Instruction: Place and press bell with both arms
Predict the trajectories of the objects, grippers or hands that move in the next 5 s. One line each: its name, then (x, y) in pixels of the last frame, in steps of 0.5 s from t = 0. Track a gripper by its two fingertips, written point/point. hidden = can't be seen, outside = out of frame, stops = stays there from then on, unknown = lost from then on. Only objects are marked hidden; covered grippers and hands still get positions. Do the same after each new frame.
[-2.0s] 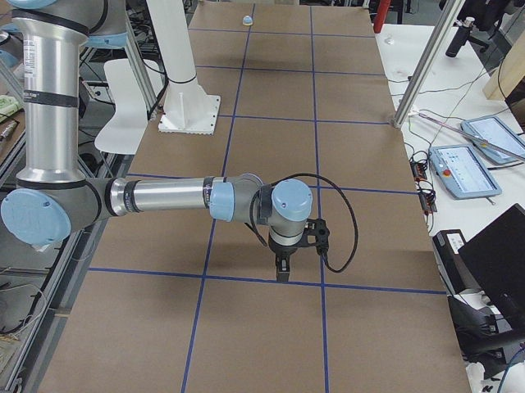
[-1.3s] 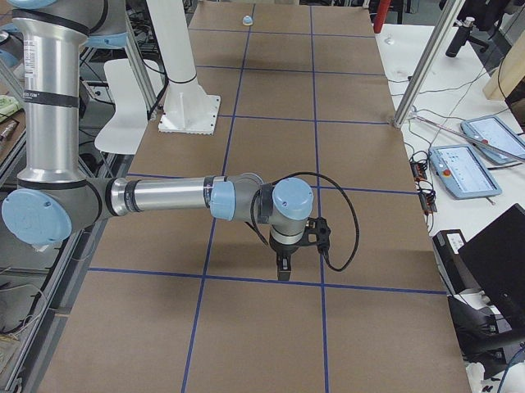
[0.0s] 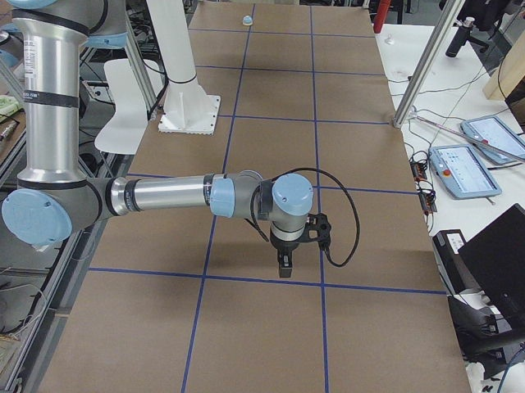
robot's left gripper: outside outside/(272, 6) (245, 6)/(258, 13) (242, 14)/(255, 17) (241, 19)/(254, 21) (243, 21)/(256, 22) (243, 21)/(256, 22) (243, 21)/(256, 22) (244, 21)/(256, 22) (245, 19)/(254, 20) (253, 10)/(261, 14)
robot's right gripper: (281, 242)/(283, 271) (282, 236)/(285, 265) (283, 235)/(284, 264) (284, 233)/(285, 261) (285, 230)/(287, 258) (286, 228)/(288, 256) (287, 227)/(289, 255) (288, 226)/(291, 254) (290, 224)/(292, 252) (292, 221)/(296, 249) (293, 220)/(296, 248)

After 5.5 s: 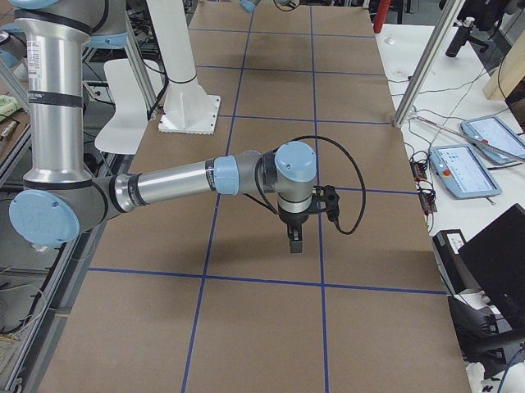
small blue and white bell: hidden hidden (334, 31) (332, 60) (329, 84) (321, 97) (313, 110) (309, 115) (307, 118) stops
robot's left gripper: (282, 3)/(290, 9) (314, 11)/(320, 18) (333, 30)/(336, 37) (336, 59)/(336, 65) (333, 86)/(332, 92) (323, 103)/(321, 109) (316, 111)/(313, 117) (312, 115)/(310, 121) (314, 111)/(310, 119) (335, 94)/(331, 103) (342, 66)/(339, 75)
robot's right gripper: (291, 221)/(295, 249) (295, 217)/(299, 245) (297, 214)/(301, 242) (298, 212)/(303, 239) (299, 212)/(303, 240) (298, 211)/(303, 239) (298, 211)/(303, 239) (298, 211)/(303, 238) (301, 208)/(306, 236) (317, 184)/(323, 209) (330, 139)/(332, 156)

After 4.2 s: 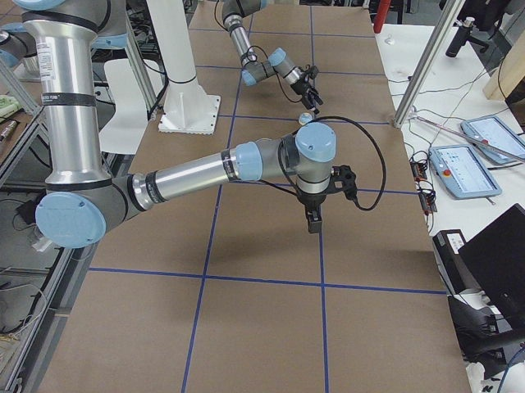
robot's left gripper: (322, 105)/(318, 114) (342, 82)/(339, 91) (337, 56)/(333, 65) (323, 40)/(320, 49) (315, 25)/(310, 33) (310, 20)/(306, 27) stops
robot's right gripper: (307, 201)/(313, 228) (324, 164)/(329, 185) (331, 121)/(331, 135) (316, 111)/(316, 113) (309, 107)/(309, 107) (308, 111)/(308, 111) (307, 112)/(307, 112) (306, 115)/(306, 115) (305, 116)/(305, 116) (306, 115)/(306, 115) (311, 106)/(311, 106)

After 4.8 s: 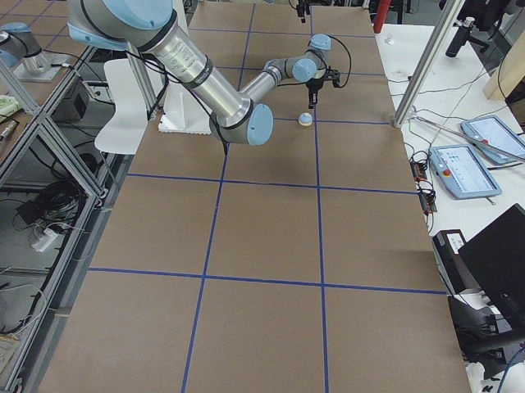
robot's left gripper: (308, 19)/(303, 26) (305, 13)/(301, 20) outside/(297, 3) outside outside outside stops
robot's right gripper: (310, 109)/(310, 109) (312, 106)/(312, 112) (315, 126)/(319, 141) (311, 177)/(318, 198) (298, 222)/(303, 248) (292, 240)/(296, 268) (284, 249)/(288, 278) stops

